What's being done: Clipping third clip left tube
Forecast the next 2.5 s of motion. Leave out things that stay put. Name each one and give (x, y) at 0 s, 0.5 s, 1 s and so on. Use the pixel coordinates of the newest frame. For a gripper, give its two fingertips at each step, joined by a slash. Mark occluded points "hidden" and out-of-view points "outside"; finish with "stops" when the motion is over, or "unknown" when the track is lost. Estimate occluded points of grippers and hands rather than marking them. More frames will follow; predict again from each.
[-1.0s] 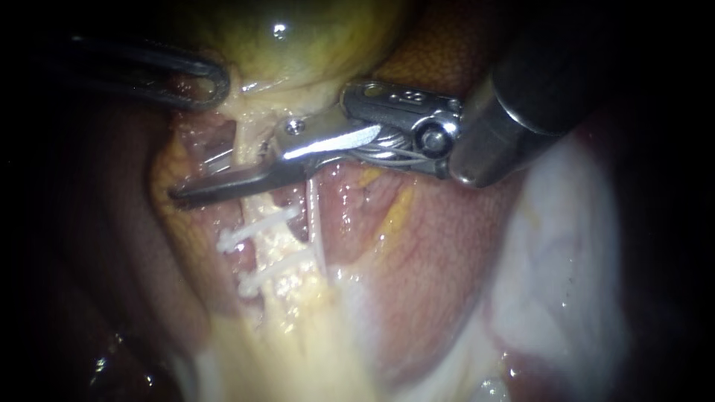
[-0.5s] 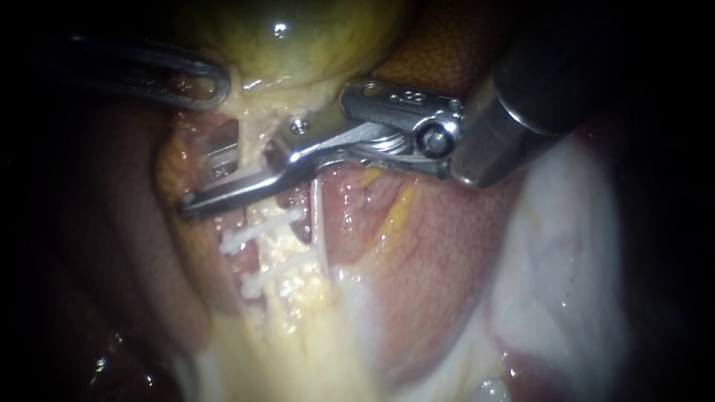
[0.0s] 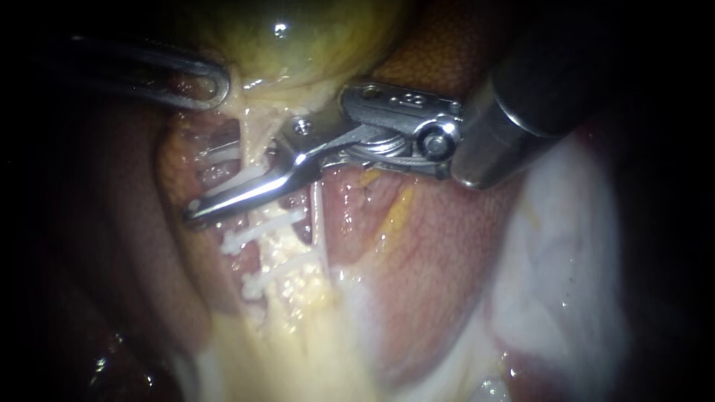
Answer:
white surgical clip: (236, 173) (259, 169) (263, 167) (261, 165) (259, 162) (254, 155)
right gripper: (188, 217)/(200, 157) (217, 213)/(215, 153) (225, 212)/(214, 150) (228, 211)/(209, 148) (228, 207)/(204, 148) (209, 186)/(199, 155)

